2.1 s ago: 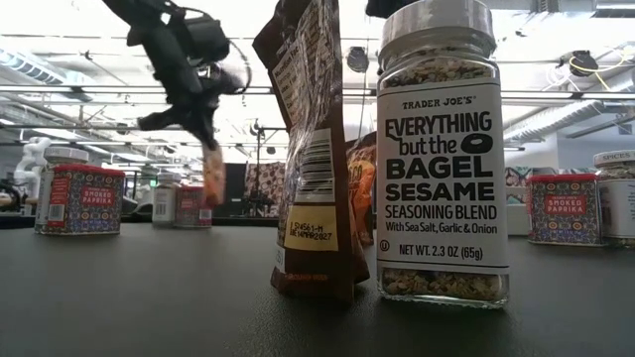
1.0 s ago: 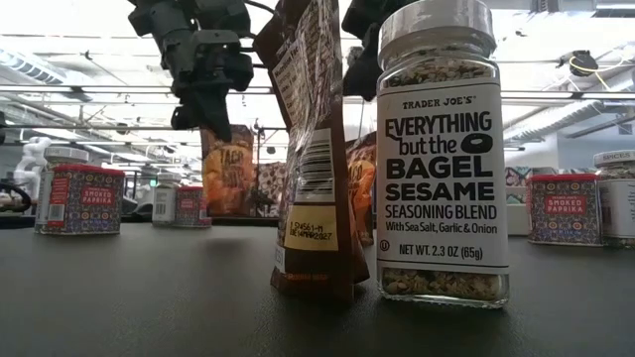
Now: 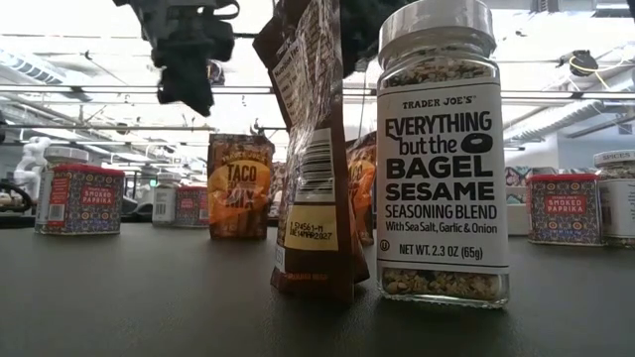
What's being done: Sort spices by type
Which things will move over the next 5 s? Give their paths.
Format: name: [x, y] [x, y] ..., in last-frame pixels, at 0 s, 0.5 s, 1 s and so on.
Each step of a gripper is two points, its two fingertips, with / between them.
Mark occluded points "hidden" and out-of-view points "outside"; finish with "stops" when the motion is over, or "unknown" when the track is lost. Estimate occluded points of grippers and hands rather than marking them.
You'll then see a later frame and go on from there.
brown and orange taco seasoning packet: [239, 186] [232, 185] [225, 184] [233, 175] [304, 135] [375, 95] hidden hidden hidden hidden hidden
left gripper: [202, 115]/[209, 114] [198, 105]/[205, 102] [194, 96]/[201, 89] [193, 83]/[199, 74] [204, 59]/[210, 49] [216, 36]/[220, 24] [225, 38]/[229, 26] [233, 47]/[237, 34] [239, 54]/[243, 41] stops
right gripper: [290, 87]/[319, 93] [272, 111]/[293, 116] [255, 135]/[267, 139] [254, 146]/[259, 148] [319, 103]/[324, 105] [384, 60]/[390, 62] [415, 80]/[421, 82] [437, 116]/[443, 118] [456, 149]/[462, 151] [463, 170]/[469, 172] [464, 176]/[477, 181]

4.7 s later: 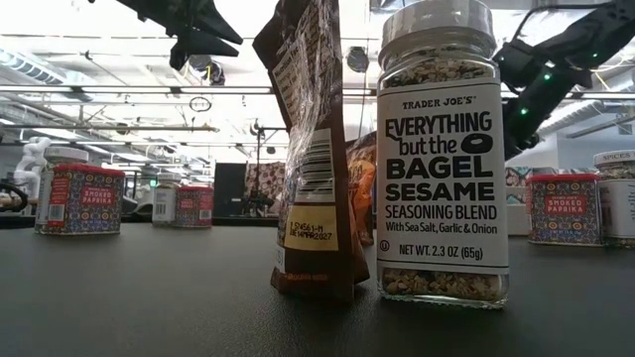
left gripper: [239, 55]/[243, 42] [239, 55]/[243, 42] [239, 54]/[243, 41] [239, 53]/[243, 40] [240, 48]/[243, 35] [242, 42]/[243, 29] [239, 42]/[239, 29] [236, 43]/[235, 29] [235, 45]/[232, 31] [237, 50]/[234, 36] [239, 55]/[236, 41]
right gripper: [466, 178]/[472, 180] [462, 175]/[480, 181] [460, 154]/[478, 161] [454, 123]/[472, 130] [432, 61]/[452, 67] [406, 42]/[431, 47] [380, 81]/[405, 86] [354, 120]/[378, 125] [333, 151]/[357, 156] [338, 153]/[355, 156] [343, 155]/[353, 157]

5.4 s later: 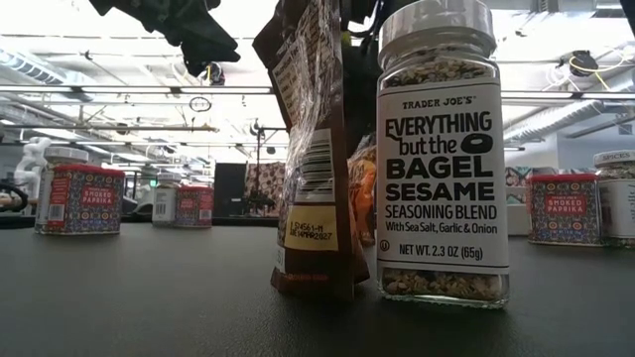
left gripper: [240, 59]/[237, 46] [248, 55]/[246, 42] [278, 52]/[277, 40] [293, 59]/[292, 48] [296, 62]/[295, 51] [300, 71]/[299, 60] [300, 73]/[299, 61] [300, 73]/[299, 61] [291, 65]/[290, 53] [279, 55]/[280, 43] [268, 45]/[269, 33]
right gripper: [346, 157]/[351, 158] [407, 104]/[413, 105] [432, 112]/[438, 113] [444, 130]/[450, 131] [446, 139]/[462, 140] [437, 84]/[456, 85] [427, 50]/[446, 52] [431, 70]/[451, 73] [425, 64]/[446, 67] [417, 51]/[440, 54] [408, 37]/[433, 40]

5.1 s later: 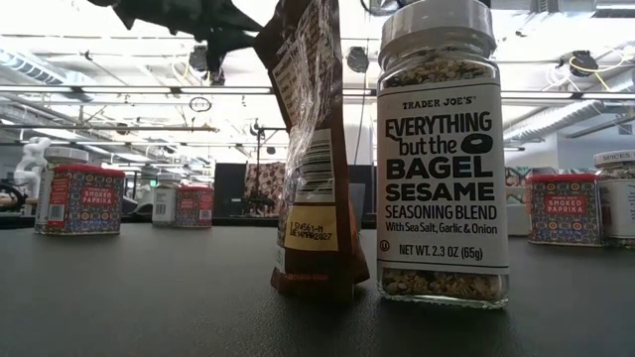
left gripper: [266, 43]/[267, 31] [233, 41]/[231, 26] [209, 31]/[211, 19] [185, 22]/[191, 13] [196, 24]/[201, 19] [223, 17]/[229, 12] [220, 11]/[228, 5] stops
right gripper: [407, 35]/[432, 38] [351, 48]/[351, 30] outside outside outside outside outside outside outside outside outside

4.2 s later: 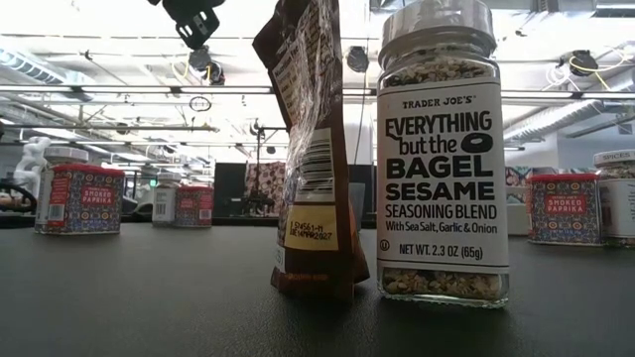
brown seasoning packet with barcode: [312, 149] [319, 147] [326, 146] [333, 145] [336, 146] [340, 147] [341, 148] [341, 148] [345, 138] [362, 88] [380, 38]
left gripper: [216, 6]/[224, 1] [217, 7]/[225, 1] [218, 7]/[226, 2] [218, 8]/[226, 2] [218, 7]/[226, 2] [218, 7]/[226, 1] [220, 9]/[228, 3] [225, 18]/[232, 12] stops
right gripper: outside outside outside [274, 9]/[345, 5] [291, 12]/[356, 6] [309, 14]/[367, 7] outside [272, 18]/[352, 5] [265, 33]/[382, 20] outside outside

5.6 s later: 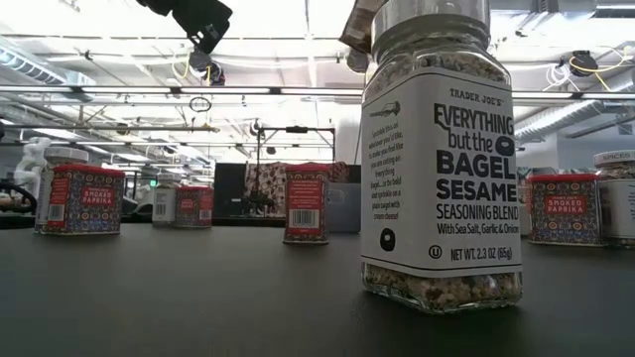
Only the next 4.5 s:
left gripper: [226, 17]/[233, 11] [260, 13]/[266, 7] [273, 33]/[277, 18] stops
right gripper: outside outside outside outside outside [439, 126]/[450, 127] [434, 107]/[455, 109] [428, 78]/[452, 80] [422, 58]/[446, 60] [422, 58]/[446, 60]

